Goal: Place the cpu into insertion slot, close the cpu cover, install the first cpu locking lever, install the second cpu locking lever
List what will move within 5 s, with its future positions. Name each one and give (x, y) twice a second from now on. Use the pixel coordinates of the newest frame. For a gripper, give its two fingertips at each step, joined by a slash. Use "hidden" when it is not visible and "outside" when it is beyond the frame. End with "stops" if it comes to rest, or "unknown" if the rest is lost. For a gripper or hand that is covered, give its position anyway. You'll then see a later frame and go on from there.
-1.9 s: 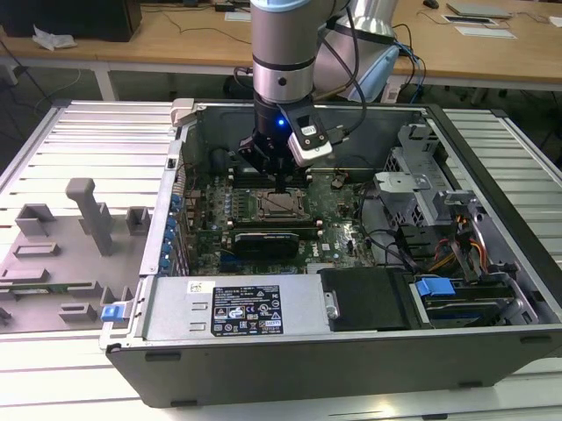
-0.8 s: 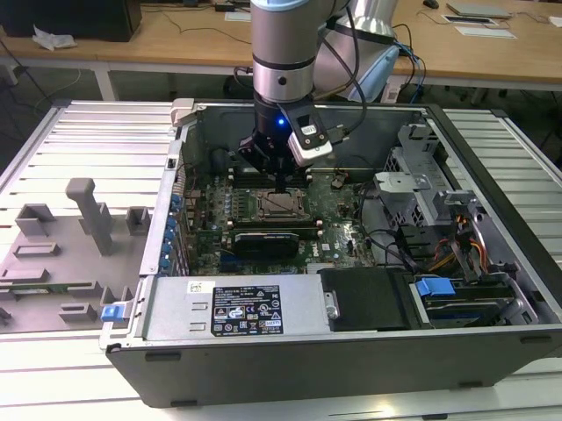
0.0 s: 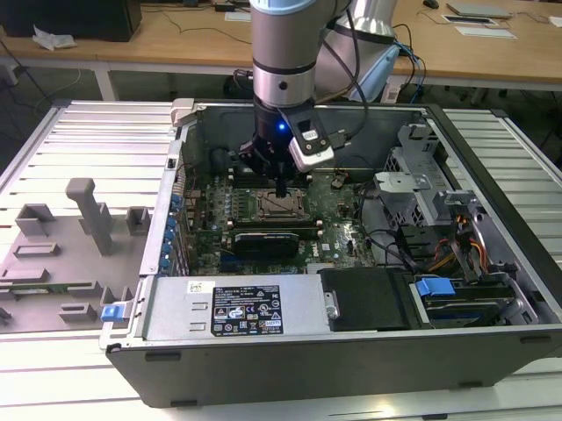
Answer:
gripper: (282, 194)/(282, 194) (283, 200)/(282, 200) (283, 204)/(283, 204) (278, 205)/(278, 205) (275, 206)/(275, 205) (275, 205)/(275, 205) (274, 209)/(273, 209) (269, 212)/(269, 212) (267, 210)/(267, 210) (265, 211)/(265, 211) (262, 215)/(261, 215)

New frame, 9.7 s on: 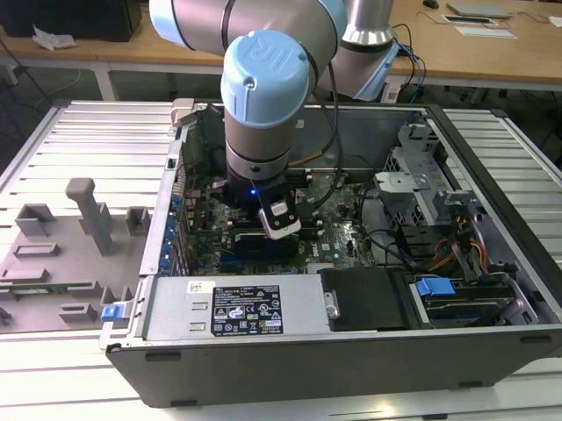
gripper: (253, 216)/(253, 215) (253, 216)/(253, 216) (253, 217)/(252, 217) (253, 219)/(252, 219) (253, 218)/(252, 218) (253, 210)/(253, 210) (270, 210)/(269, 210) (276, 210)/(276, 210) (276, 209)/(275, 209) (277, 203)/(276, 203) (280, 201)/(279, 201)

